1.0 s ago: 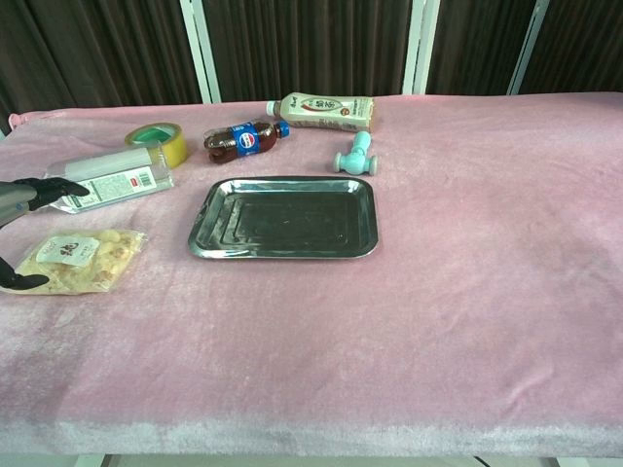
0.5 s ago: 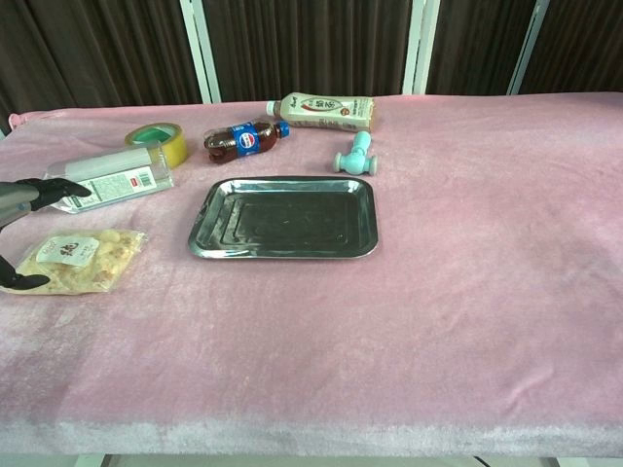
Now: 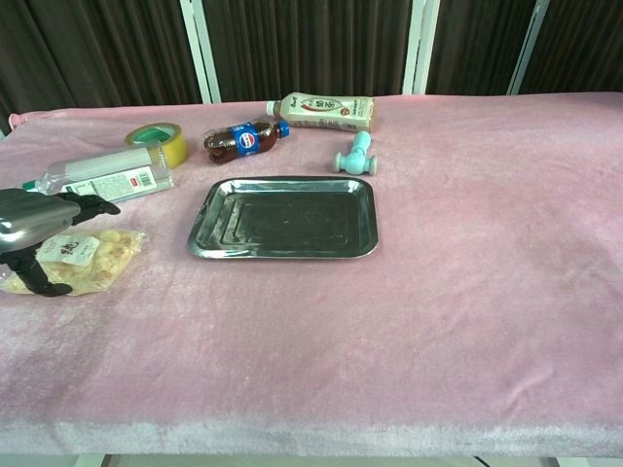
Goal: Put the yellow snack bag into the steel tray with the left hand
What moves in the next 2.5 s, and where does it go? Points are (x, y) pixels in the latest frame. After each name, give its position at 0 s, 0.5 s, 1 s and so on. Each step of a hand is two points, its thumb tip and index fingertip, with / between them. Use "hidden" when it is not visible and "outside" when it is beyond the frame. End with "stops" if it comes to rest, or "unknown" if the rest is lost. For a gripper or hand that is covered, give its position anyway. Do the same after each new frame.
yellow snack bag: (76, 261) (76, 256) (128, 214) (246, 175) (297, 224) (297, 224)
left robot hand: (71, 289)/(119, 211) (90, 271)/(126, 221) (152, 204)/(163, 174) (262, 161)/(269, 131) (237, 207)/(282, 117) (94, 202)/(140, 115)

